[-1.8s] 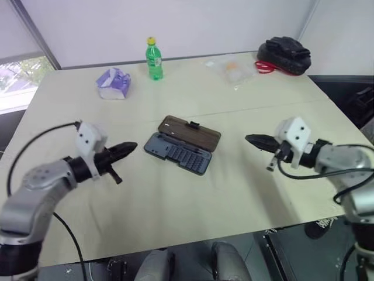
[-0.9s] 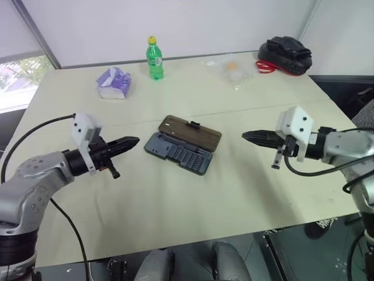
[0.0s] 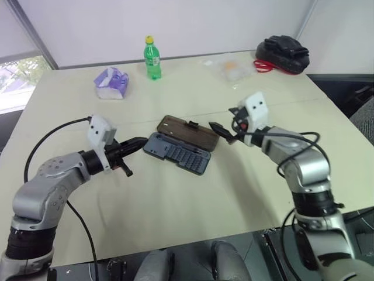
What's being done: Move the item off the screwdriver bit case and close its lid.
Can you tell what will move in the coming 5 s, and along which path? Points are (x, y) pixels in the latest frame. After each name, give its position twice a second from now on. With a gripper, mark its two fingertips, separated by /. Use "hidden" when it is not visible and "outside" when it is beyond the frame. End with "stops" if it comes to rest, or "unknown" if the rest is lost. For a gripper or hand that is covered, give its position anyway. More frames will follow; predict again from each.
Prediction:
screwdriver bit case with brown lid: (182, 145) (179, 145) (177, 146) (175, 147) (172, 145) (170, 141) (169, 137) (163, 152) (157, 168) (156, 174) (156, 176)
right gripper: (228, 109)/(209, 122) (213, 115)/(203, 136) (206, 118)/(203, 136) (200, 120)/(203, 136) (194, 120)/(201, 136) (191, 119)/(198, 135) (190, 121)/(197, 137) (195, 138)/(196, 144) (193, 147)/(192, 150) (191, 150)/(190, 153) (187, 149)/(188, 155)

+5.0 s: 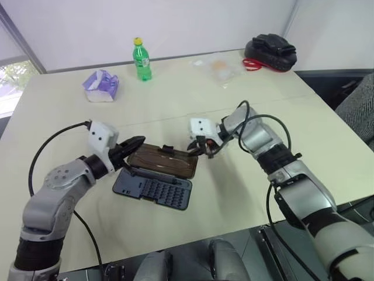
screwdriver bit case with brown lid: (156, 176) (156, 176) (156, 176) (156, 177) (158, 177) (164, 183) (174, 192) (184, 201) (188, 201) (189, 195) (190, 192)
right gripper: (187, 149)/(188, 155) (188, 152)/(188, 157) (188, 155)/(188, 158) (189, 157)/(188, 159) (189, 156)/(189, 158) (192, 159)/(193, 161) (195, 161)/(196, 164) (198, 164)/(199, 166) (200, 163)/(202, 166) (203, 160)/(205, 164) (203, 148)/(206, 164)

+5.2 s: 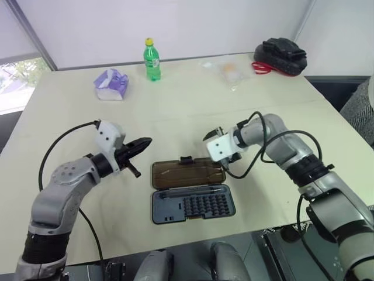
screwdriver bit case with brown lid: (191, 190) (191, 190) (191, 190) (191, 190) (190, 190) (190, 190) (190, 189) (188, 185) (187, 181) stops
left gripper: (152, 139)/(151, 140) (168, 176)/(168, 178) (171, 204)/(171, 207) (174, 204)/(174, 207) (175, 202)/(175, 205) (175, 202)/(175, 204) (175, 201)/(175, 204) (170, 194)/(170, 197) (164, 188)/(164, 190) (153, 168)/(153, 170) (145, 148)/(144, 150)
right gripper: (203, 140)/(207, 164) (192, 133)/(198, 162) (195, 132)/(196, 159) (196, 139)/(197, 163) (196, 148)/(197, 167) (196, 152)/(196, 163) (196, 155)/(196, 159) (197, 153)/(197, 158) (197, 152)/(199, 157) (195, 148)/(200, 160) (192, 145)/(200, 167)

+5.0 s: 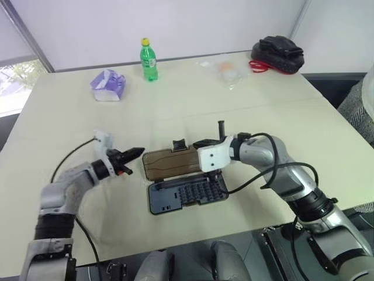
screwdriver bit case with brown lid: (185, 179) (186, 179) (186, 181) (188, 191) (190, 193) (192, 193) (192, 194) (192, 194) (192, 193) (191, 192) (190, 190)
left gripper: (145, 148)/(144, 150) (159, 155)/(159, 157) (164, 156)/(164, 157) (165, 173)/(165, 174) (170, 176)/(170, 178) (173, 173)/(173, 175) (179, 167)/(179, 168) (189, 171)/(189, 172) (193, 171)/(193, 173) (191, 172)/(191, 174) (188, 172)/(188, 174)
right gripper: (192, 145)/(200, 167) (194, 140)/(202, 169) (220, 133)/(219, 161) (234, 127)/(231, 155) (225, 147)/(224, 172) (213, 172)/(216, 193) (202, 193)/(205, 201) (193, 203)/(194, 207) (189, 205)/(190, 208) (189, 202)/(190, 205) (190, 199)/(190, 202)

